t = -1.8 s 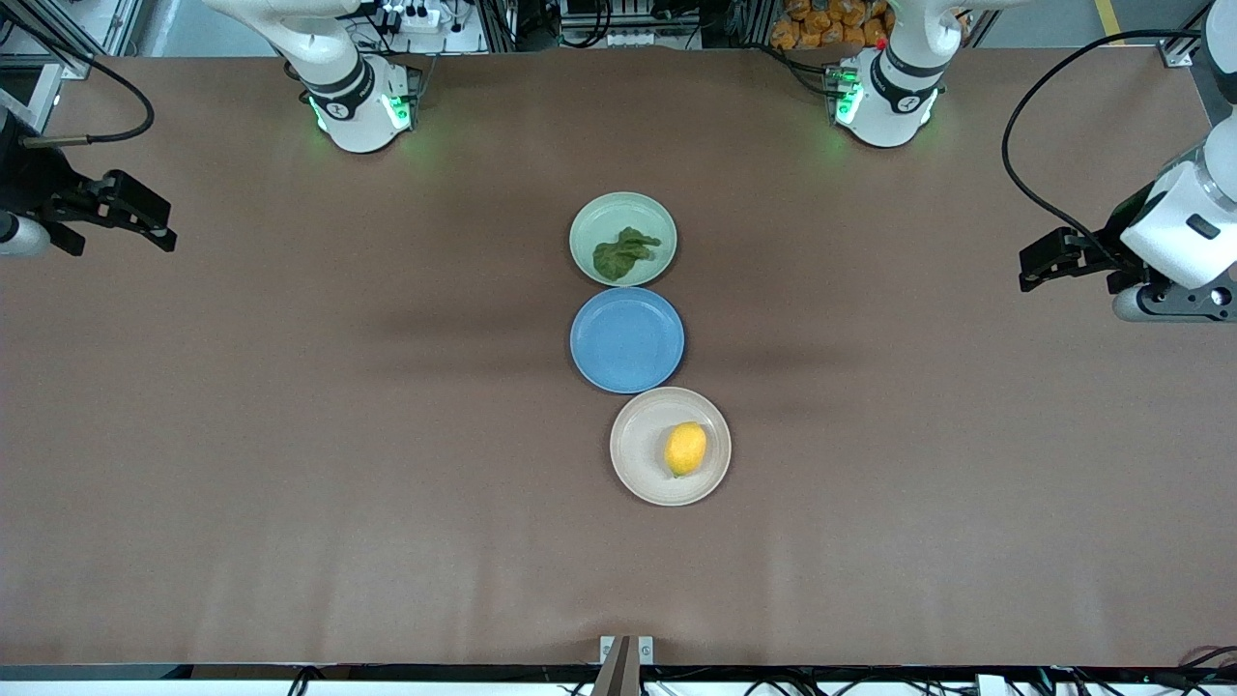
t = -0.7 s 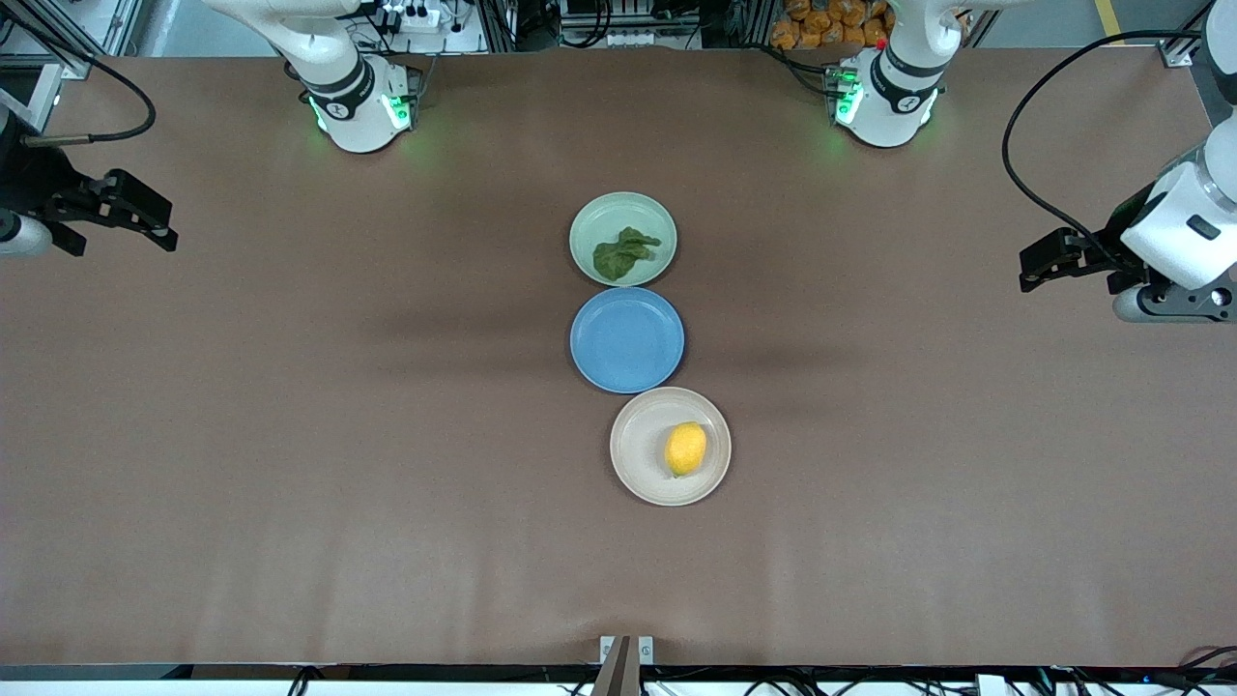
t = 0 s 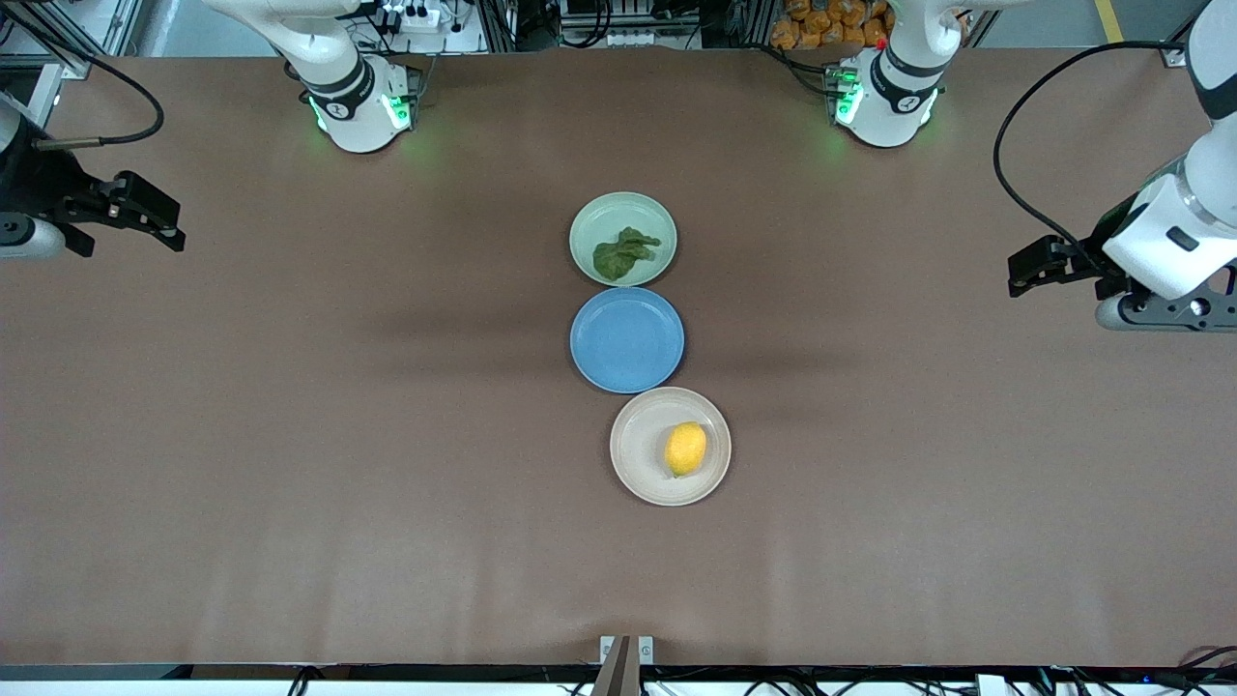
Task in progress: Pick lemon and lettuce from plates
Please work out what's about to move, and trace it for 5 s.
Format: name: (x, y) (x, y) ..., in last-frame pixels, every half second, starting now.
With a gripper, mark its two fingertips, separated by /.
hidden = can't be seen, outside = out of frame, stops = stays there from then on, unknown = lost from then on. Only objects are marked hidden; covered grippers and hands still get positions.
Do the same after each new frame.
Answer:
robot's left gripper: (1014, 290)/(1093, 292) (954, 321)/(1030, 328) (859, 373)/(925, 383) (750, 398)/(810, 407) (694, 405)/(748, 416) (677, 409)/(728, 420) (673, 424)/(723, 432) (655, 434)/(705, 440) stops
robot's right gripper: (95, 249)/(179, 244) (100, 248)/(183, 243) (152, 241)/(231, 243) (273, 235)/(346, 244) (401, 220)/(465, 233) (491, 184)/(550, 199) (551, 189)/(605, 205) (567, 214)/(617, 233) (579, 232)/(624, 254) (595, 237)/(636, 261) (605, 231)/(642, 259)

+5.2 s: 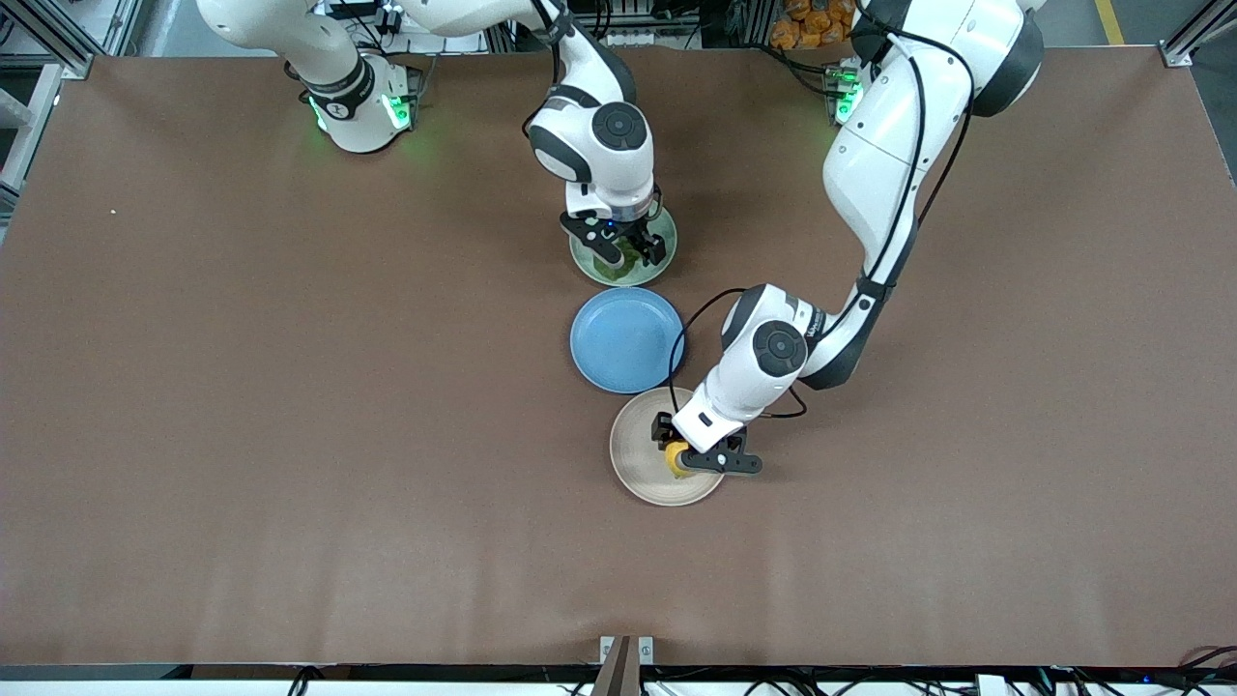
yellow lemon: (684, 450) (683, 450) (711, 452) (765, 452) (848, 441) (903, 424) (915, 426) (909, 437) stops
green lettuce leaf: (622, 253) (622, 253) (624, 255) (629, 256) (619, 265) (574, 303) (484, 361) (379, 400) (290, 413) (312, 434) (325, 443)
robot's left gripper: (659, 445)/(697, 449) (661, 448)/(692, 451) (676, 441)/(709, 443) (735, 439)/(771, 441) (822, 429)/(859, 431) (881, 404)/(919, 406) (895, 408)/(931, 409) (886, 424)/(919, 424) (877, 429)/(922, 429) (887, 434)/(940, 435) (917, 421)/(974, 421)
robot's right gripper: (610, 234)/(646, 262) (609, 237)/(644, 265) (624, 237)/(644, 252) (639, 245)/(640, 246) (636, 246)/(638, 247) (586, 287)/(588, 288) (500, 347)/(502, 348) (383, 392)/(384, 393) (290, 402)/(292, 403) (270, 398)/(286, 407) (250, 387)/(291, 412)

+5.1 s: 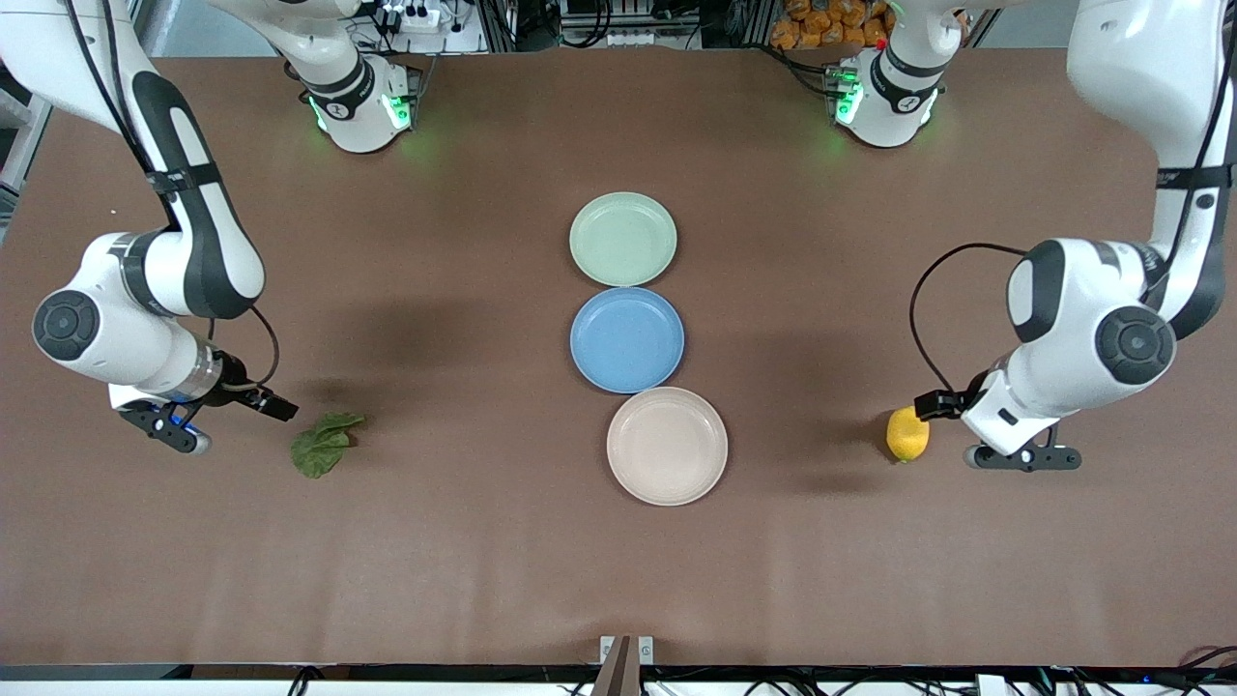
robot's left gripper: (923, 417)/(982, 417) (950, 386)/(1014, 385) (1010, 335)/(1083, 332) (1036, 280)/(1117, 278) (1047, 260)/(1131, 261) (1038, 265)/(1121, 266) (1034, 269)/(1116, 271) stops
robot's right gripper: (247, 387)/(290, 412) (236, 358)/(287, 374) (191, 318)/(251, 328) (131, 296)/(204, 302) (86, 273)/(170, 272) (70, 259)/(156, 257) (79, 248)/(163, 246) stops

